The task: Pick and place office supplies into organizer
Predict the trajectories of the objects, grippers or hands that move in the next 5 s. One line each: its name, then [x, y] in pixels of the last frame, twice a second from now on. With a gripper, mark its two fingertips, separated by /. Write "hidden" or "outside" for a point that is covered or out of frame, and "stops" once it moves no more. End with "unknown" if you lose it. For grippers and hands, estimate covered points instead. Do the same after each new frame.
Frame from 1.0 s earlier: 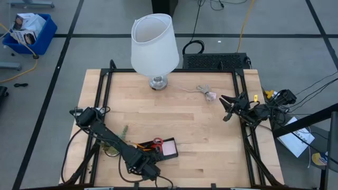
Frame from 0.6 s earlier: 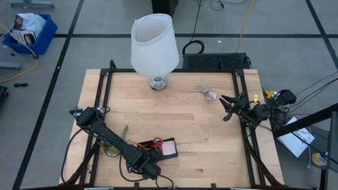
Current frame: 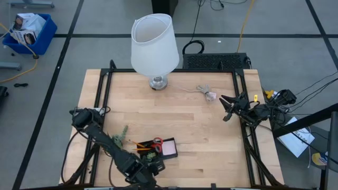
robot's left gripper: [157, 173]/[152, 176] [159, 178]/[158, 181] [162, 172]/[162, 174] [142, 146]/[141, 150] [134, 124]/[133, 127] [131, 118]/[130, 121] [129, 120]/[128, 122] [129, 115]/[129, 118] stops
robot's right gripper: [219, 100]/[220, 97] [219, 100]/[220, 97] [219, 100]/[220, 97] [219, 100]/[220, 97] [218, 101]/[220, 98] [222, 97]/[224, 94] [217, 122]/[217, 119] [216, 119]/[216, 116] [212, 115]/[212, 112] stops

